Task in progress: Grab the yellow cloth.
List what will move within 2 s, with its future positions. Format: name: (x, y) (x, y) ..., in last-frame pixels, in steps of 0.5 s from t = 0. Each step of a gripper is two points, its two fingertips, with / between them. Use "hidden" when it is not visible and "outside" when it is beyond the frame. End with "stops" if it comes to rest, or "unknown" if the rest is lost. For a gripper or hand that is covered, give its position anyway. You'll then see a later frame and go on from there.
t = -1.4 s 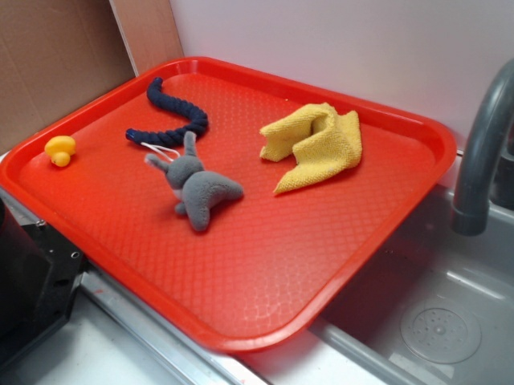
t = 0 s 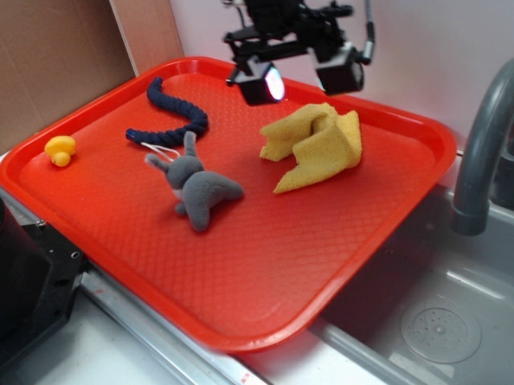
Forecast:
yellow cloth: (315, 145) (311, 149) (299, 152) (272, 126) (192, 57)
robot's right gripper: (279, 99)/(341, 87) (298, 133)/(354, 132) (303, 142)/(333, 144) (294, 134)/(311, 136) (225, 25)/(240, 30)

